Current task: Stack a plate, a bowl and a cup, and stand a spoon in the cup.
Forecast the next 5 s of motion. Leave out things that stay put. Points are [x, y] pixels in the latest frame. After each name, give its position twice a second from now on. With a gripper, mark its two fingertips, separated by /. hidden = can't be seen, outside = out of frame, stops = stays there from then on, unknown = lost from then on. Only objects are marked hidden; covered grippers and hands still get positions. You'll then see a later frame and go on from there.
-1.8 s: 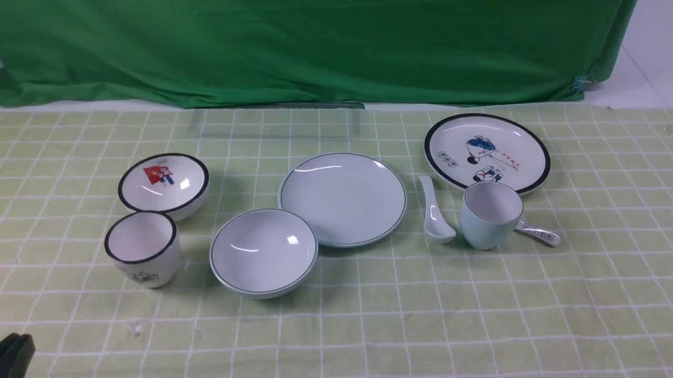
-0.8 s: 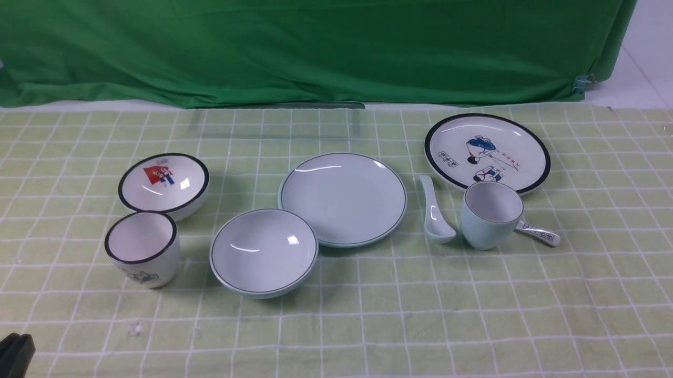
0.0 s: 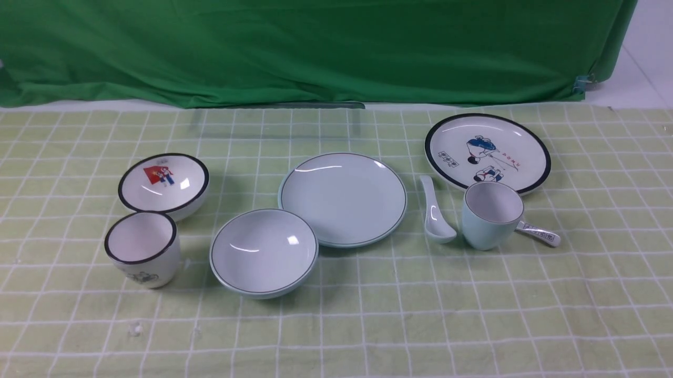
pale blue bowl: [264, 253] [264, 253] [264, 253] [264, 253] [301, 220] [350, 178] [348, 187] stops
pale blue cup: [492, 215] [492, 215] [492, 215] [492, 215] [492, 215] [492, 215] [492, 215] [494, 208] [466, 192] [352, 170] [351, 184]
robot's left gripper: outside outside [163, 205]/[168, 205] [224, 206]/[260, 222] [247, 224]/[249, 225] [311, 170]/[313, 171] [302, 161]/[322, 166] outside [93, 163]/[104, 170] [143, 235]/[153, 241] [148, 236]/[158, 242]
robot's right gripper: outside outside [605, 289]/[606, 289] [557, 305]/[558, 304] [551, 295]/[553, 294] [549, 291]/[551, 289] [541, 217]/[568, 207] [504, 212]/[527, 206] [482, 162]/[488, 160] [363, 159]/[368, 157] [371, 157]/[394, 146]

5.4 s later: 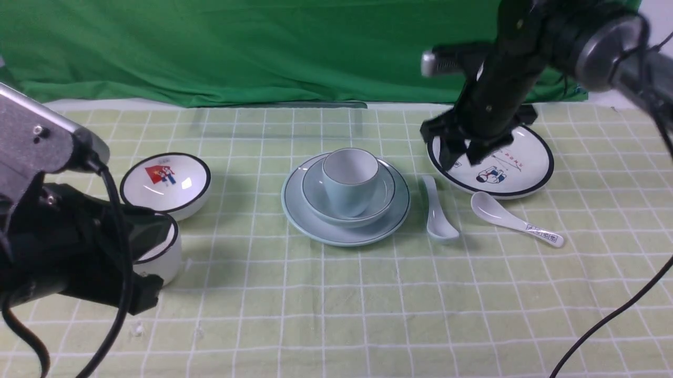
plain pale ceramic spoon: [436, 213] [439, 184] [423, 150] [352, 112] [348, 136] [335, 150] stops
robot's left gripper: [155, 221]/[165, 226] [167, 226]/[176, 231] [169, 229]/[178, 234] [169, 227]/[178, 232] [168, 211]/[177, 216] [162, 177]/[172, 181] [162, 175]/[172, 179] [162, 174]/[172, 179] [162, 173]/[173, 179] [159, 167]/[172, 172] [157, 167]/[171, 173]
robot's right gripper: [437, 169]/[462, 165] [416, 196]/[427, 195] [390, 102]/[401, 99] [344, 94]/[356, 89] [341, 109]/[362, 99] outside [620, 231]/[622, 230] [602, 289]/[605, 287] outside outside outside

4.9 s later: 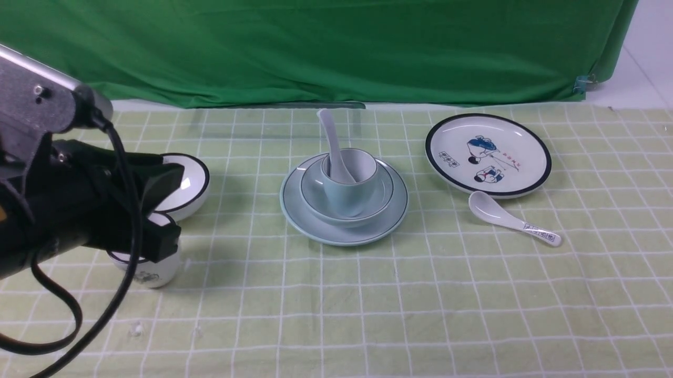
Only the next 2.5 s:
robot's left gripper: [159, 166]/[173, 173] [12, 203]/[35, 208] [45, 349]/[65, 353] [40, 351]/[40, 351] stops

